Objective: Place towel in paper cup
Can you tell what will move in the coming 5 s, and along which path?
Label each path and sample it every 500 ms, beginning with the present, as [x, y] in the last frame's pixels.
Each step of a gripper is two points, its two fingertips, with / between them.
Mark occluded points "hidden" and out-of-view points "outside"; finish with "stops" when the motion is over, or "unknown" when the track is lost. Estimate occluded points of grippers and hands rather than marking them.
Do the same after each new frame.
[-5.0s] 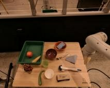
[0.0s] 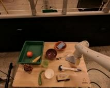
grey folded towel: [72, 59] [71, 59] [71, 59] [70, 59] [69, 59] [69, 59] [68, 59] [67, 59] [66, 59] [66, 59] [65, 59]
robot's right gripper: [76, 65]/[73, 56] [76, 65]/[72, 56] [76, 65]/[72, 56] [76, 65]/[72, 56] [75, 63]/[73, 59] [74, 61]/[74, 60] [74, 60]/[74, 59] [73, 59]/[73, 58] [72, 59]/[71, 58] [71, 58]/[70, 57] [69, 58]/[68, 57]

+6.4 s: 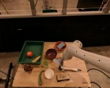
grey folded towel: [59, 62] [57, 64] [55, 66] [53, 68] [51, 70] [49, 72] [48, 74] [47, 74] [47, 75] [47, 76] [47, 76]
robot's right gripper: [63, 60]/[63, 59] [61, 62]/[60, 61] [59, 64]/[58, 63] [57, 67]/[56, 66] [54, 69]/[53, 68] [53, 70]/[52, 69] [52, 70]/[51, 69] [51, 71]/[50, 70] [50, 72]/[49, 71] [50, 72]/[49, 72] [53, 73]/[46, 71]

